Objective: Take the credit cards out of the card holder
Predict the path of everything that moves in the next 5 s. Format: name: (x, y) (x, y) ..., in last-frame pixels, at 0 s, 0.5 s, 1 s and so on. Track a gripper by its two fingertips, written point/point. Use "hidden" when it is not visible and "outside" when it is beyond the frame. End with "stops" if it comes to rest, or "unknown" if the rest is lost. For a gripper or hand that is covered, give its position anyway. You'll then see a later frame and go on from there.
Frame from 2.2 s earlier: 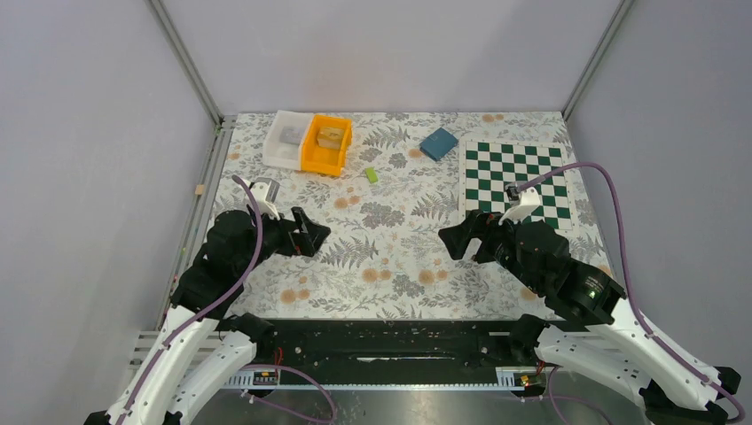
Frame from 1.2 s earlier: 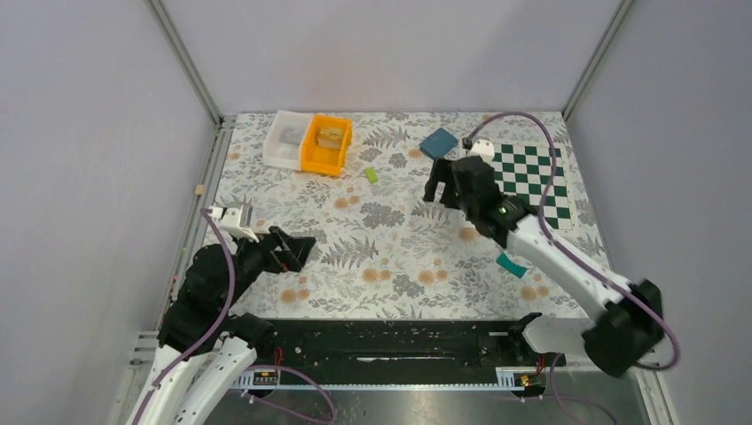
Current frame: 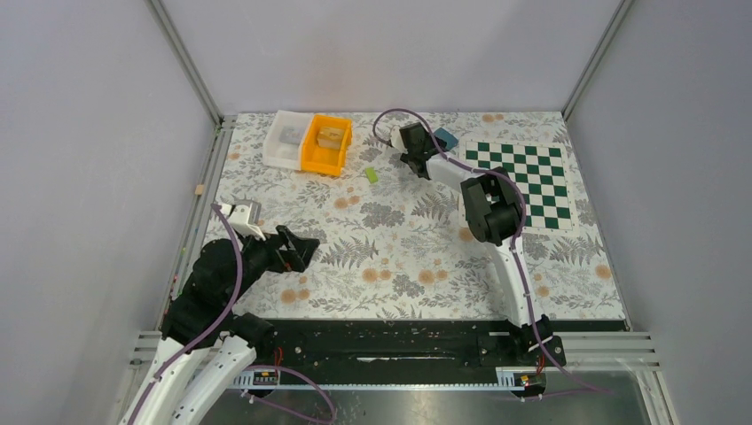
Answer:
blue card holder: (441, 142) (441, 141) (443, 154) hidden hidden (407, 275) (407, 272) (403, 276) (405, 275) (389, 278) (382, 285)
robot's left gripper: (288, 236)/(318, 239) (287, 236)/(318, 238) (287, 235)/(317, 237) (282, 236)/(313, 236) (277, 237)/(309, 234) (295, 243)/(323, 240) (307, 251)/(333, 250) (276, 241)/(305, 244) (275, 240)/(304, 243) (283, 241)/(309, 245) (299, 246)/(324, 246)
robot's right gripper: (434, 160)/(443, 144) (439, 153)/(439, 153) (441, 172)/(441, 172) (413, 224)/(413, 224) (409, 277)/(409, 277) (406, 279)/(420, 270) (395, 264)/(424, 262) (383, 266)/(410, 262) (390, 272)/(412, 267) (395, 273)/(395, 273) (393, 288)/(395, 287)

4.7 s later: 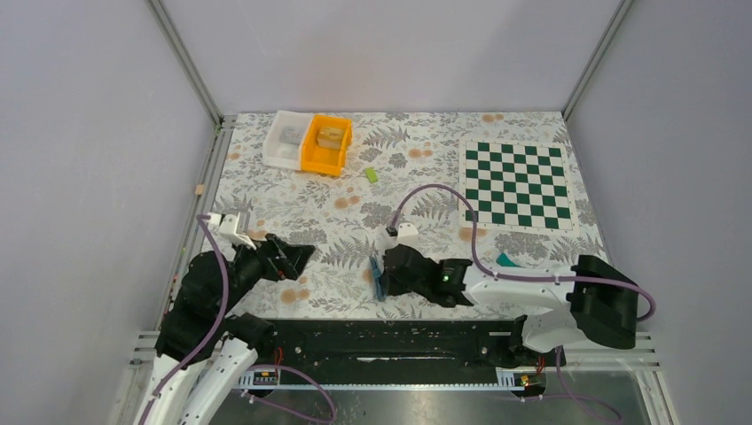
blue card holder: (378, 279) (384, 290) stops
robot's left gripper: (287, 242)/(313, 245) (308, 249)/(332, 248) (282, 234)/(312, 235) (259, 236)/(292, 235) (259, 236)/(291, 235) (258, 237)/(290, 236) (258, 237)/(290, 236) (280, 240)/(309, 237) (314, 266)/(334, 258) (328, 279)/(344, 269) (338, 286)/(355, 277)
robot's right gripper: (381, 280)/(381, 280) (402, 289)/(415, 287) (382, 286)/(400, 282) (378, 283)/(398, 278) (376, 279)/(394, 276) (378, 284)/(391, 282) (381, 286)/(395, 283) (385, 288)/(397, 286) (396, 288)/(396, 288) (403, 286)/(403, 286) (405, 283)/(405, 283)

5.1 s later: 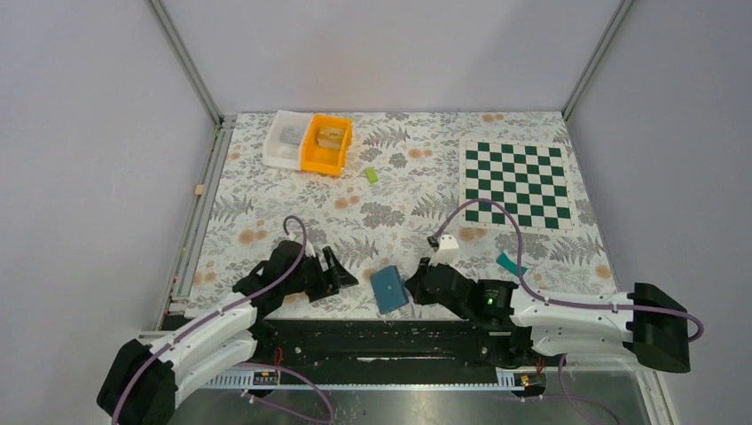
robot's left gripper: (339, 290)/(357, 281) (360, 279)/(381, 275) (370, 277)/(393, 275) (366, 279)/(380, 278) (355, 280)/(360, 280) (344, 279)/(353, 279) (367, 264)/(381, 264) (374, 275)/(392, 276) (375, 283)/(382, 283) (373, 284)/(373, 284) (367, 286)/(368, 286)
robot's right gripper: (406, 283)/(406, 283) (400, 280)/(400, 280) (400, 281)/(400, 281) (409, 280)/(409, 280) (424, 287)/(424, 287) (418, 285)/(418, 285) (407, 285)/(407, 285) (407, 282)/(407, 282) (414, 280)/(414, 280) (415, 283)/(427, 281) (411, 293)/(429, 293)

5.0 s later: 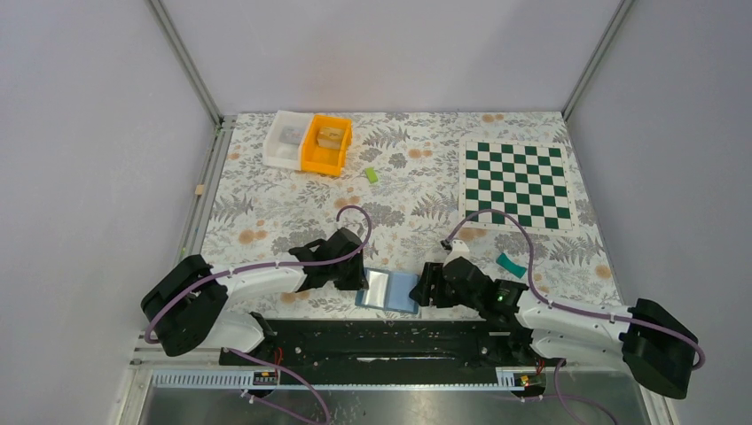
robot's left gripper: (367, 286)/(368, 286) (368, 285)/(369, 285) (384, 270)/(389, 270) (381, 284)/(387, 284) (372, 287)/(376, 287) (372, 286)/(376, 286) (371, 286)/(377, 286) (364, 278)/(373, 278) (362, 278)/(372, 279) (376, 274)/(385, 275) (390, 280)/(397, 281)
robot's right gripper: (410, 294)/(427, 293) (407, 293)/(424, 293) (410, 282)/(417, 282) (411, 286)/(423, 287) (410, 289)/(426, 290) (418, 289)/(419, 289) (412, 279)/(412, 279) (416, 284)/(416, 284) (420, 287)/(420, 287) (420, 285)/(420, 285) (413, 269)/(420, 269)

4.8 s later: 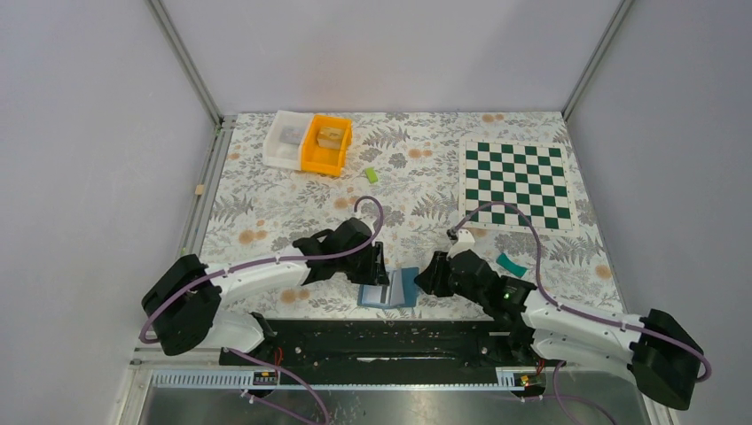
robot's left gripper: (381, 281)/(389, 282) (390, 282)/(398, 283) (364, 273)/(371, 272) (365, 284)/(369, 283) (367, 284)/(369, 284) (368, 283)/(370, 283) (368, 284)/(370, 283) (364, 284)/(367, 283) (371, 287)/(374, 286) stops
robot's right gripper: (416, 278)/(422, 278) (402, 274)/(406, 274) (380, 286)/(383, 286) (391, 289)/(398, 291) (389, 289)/(391, 290) (392, 290)/(393, 291) (394, 288)/(398, 289) (394, 284)/(399, 286) stops

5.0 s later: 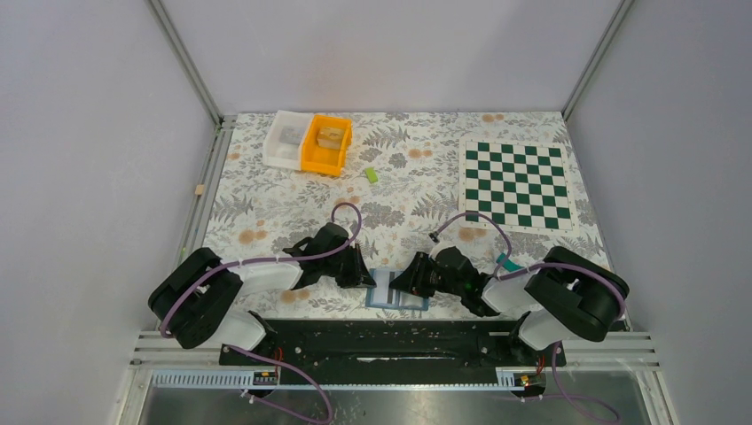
grey credit card with black stripe: (385, 288) (385, 288) (386, 287) (391, 286) (398, 286) (412, 285) stops
robot's left gripper: (375, 285)/(375, 285) (374, 284)/(375, 284) (375, 284)/(375, 284) (376, 284)/(376, 284) (376, 284)/(377, 284) (373, 284)/(376, 283) (371, 267)/(384, 269) (390, 280)/(401, 297) (402, 281)/(415, 302) (406, 281)/(420, 301) (389, 269)/(396, 273)
robot's right gripper: (389, 284)/(394, 286) (391, 283)/(393, 284) (394, 284)/(394, 284) (400, 285)/(400, 285) (408, 285)/(408, 285) (423, 282)/(423, 282) (424, 279)/(424, 279) (421, 277)/(421, 277) (419, 272)/(419, 272) (421, 274)/(421, 274) (416, 282)/(421, 283)

